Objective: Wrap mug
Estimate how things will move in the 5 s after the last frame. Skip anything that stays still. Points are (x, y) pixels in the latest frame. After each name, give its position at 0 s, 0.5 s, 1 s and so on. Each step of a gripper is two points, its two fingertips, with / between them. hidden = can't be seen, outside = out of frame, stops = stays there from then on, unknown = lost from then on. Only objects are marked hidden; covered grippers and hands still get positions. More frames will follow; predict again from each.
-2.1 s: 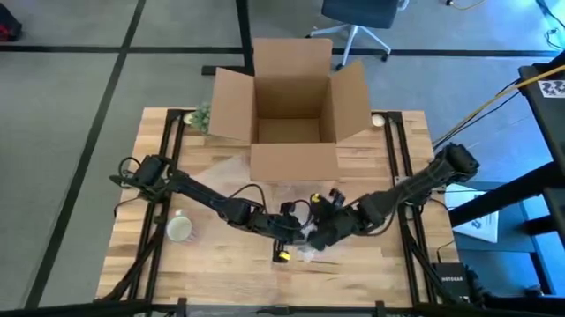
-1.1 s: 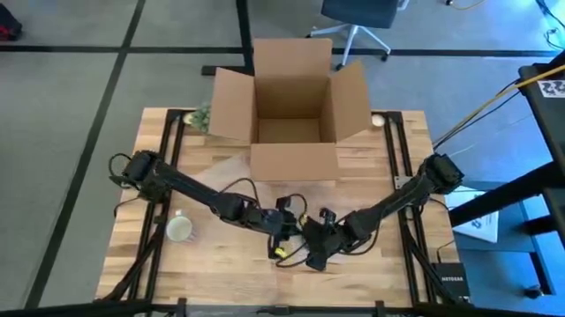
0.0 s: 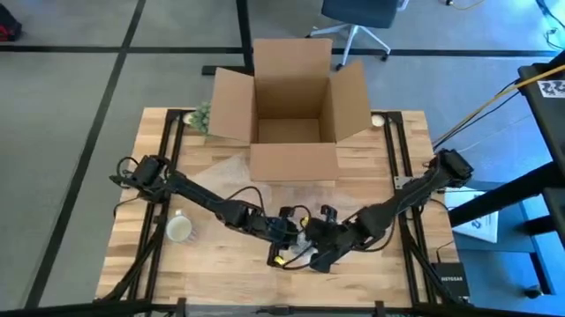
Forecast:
left gripper: (302, 242)/(300, 246) (301, 243)/(299, 247) (301, 243)/(299, 247) (303, 231)/(298, 243) (303, 235)/(299, 244) (303, 240)/(301, 245) stops
right gripper: (304, 238)/(305, 241) (319, 232)/(320, 237) (303, 240)/(305, 243) (302, 240)/(304, 244) (302, 240)/(303, 244) (301, 240)/(303, 243) (302, 241)/(304, 245) (303, 240)/(305, 244) (307, 240)/(309, 244) (300, 241)/(302, 245) (303, 242)/(305, 246)

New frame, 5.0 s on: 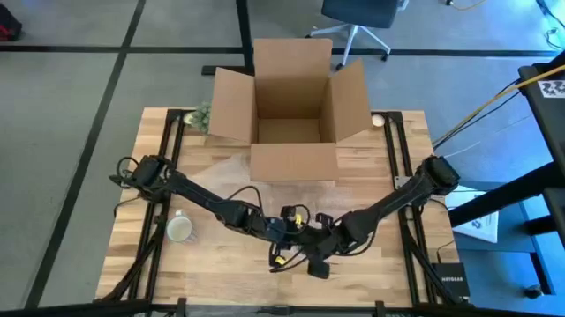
clear bubble wrap sheet: (305, 225) (305, 225) (305, 225) (305, 225) (305, 225) (305, 225) (302, 226) (299, 230) stops
left gripper: (304, 241)/(302, 245) (304, 241)/(302, 245) (303, 242)/(302, 245) (303, 243)/(301, 245) (303, 243)/(301, 246) (303, 243)/(301, 246) (303, 243)/(301, 246) (302, 243)/(300, 246) (297, 241)/(295, 246) (287, 228)/(285, 237) (262, 218)/(258, 227)
right gripper: (303, 242)/(305, 246) (320, 230)/(323, 237) (327, 218)/(332, 228) (329, 207)/(335, 217) (328, 203)/(335, 214) (324, 206)/(327, 211) (316, 223)/(318, 227) (313, 240)/(314, 243) stops

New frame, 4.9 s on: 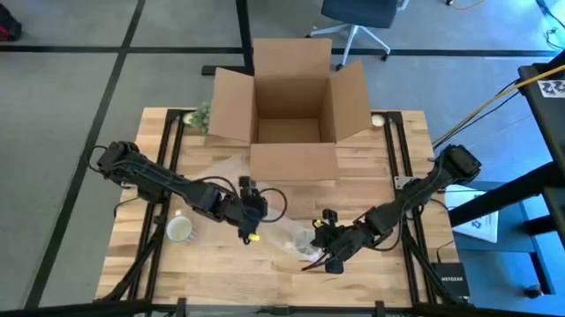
left gripper: (261, 218)/(257, 227) (267, 216)/(263, 226) (290, 217)/(288, 230) (299, 229)/(296, 242) (305, 237)/(302, 250) (307, 235)/(305, 245) (309, 239)/(308, 244) (310, 240)/(308, 244) (307, 241)/(305, 245) (292, 237)/(288, 245) (264, 231)/(261, 239)

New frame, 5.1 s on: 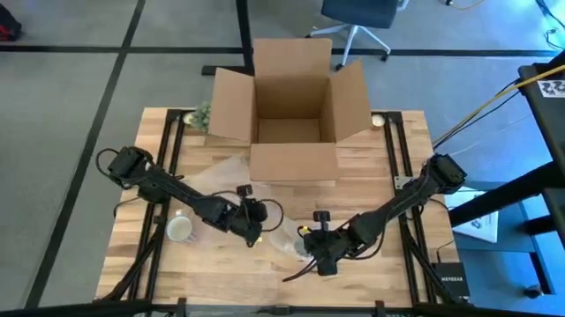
left gripper: (260, 230)/(257, 239) (263, 225)/(260, 234) (265, 220)/(262, 229) (264, 225)/(260, 236) (274, 234)/(272, 247) (289, 237)/(288, 250) (292, 240)/(292, 251) (294, 239)/(294, 246) stops
right gripper: (305, 244)/(305, 247) (305, 244)/(305, 247) (305, 244)/(305, 247) (305, 244)/(305, 247) (305, 244)/(305, 247) (305, 244)/(305, 247) (304, 244)/(305, 247) (306, 246)/(307, 249) (325, 255)/(327, 259) (328, 243)/(329, 248) (304, 241)/(305, 244)

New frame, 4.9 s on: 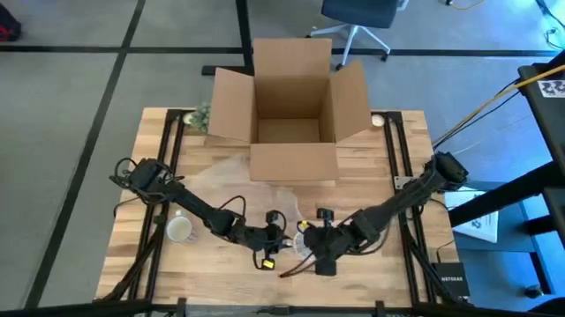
left gripper: (293, 239)/(293, 246) (293, 239)/(293, 246) (293, 238)/(293, 245) (293, 238)/(293, 245) (293, 238)/(293, 245) (293, 238)/(293, 245) (294, 237)/(294, 245) (288, 235)/(285, 250) (281, 232)/(278, 243) (274, 231)/(272, 235) (266, 229)/(264, 232)

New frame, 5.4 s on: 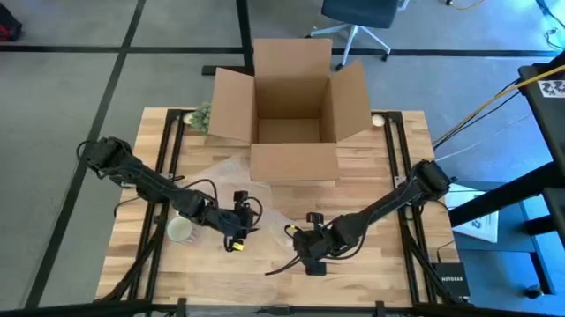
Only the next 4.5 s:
clear bubble wrap sheet: (295, 234) (295, 234) (296, 234) (297, 236) (300, 238) (304, 238) stops
left gripper: (260, 228)/(258, 230) (263, 226)/(261, 228) (265, 224)/(264, 226) (272, 227)/(271, 229) (281, 232)/(281, 234) (301, 241)/(300, 244) (306, 241)/(304, 244) stops

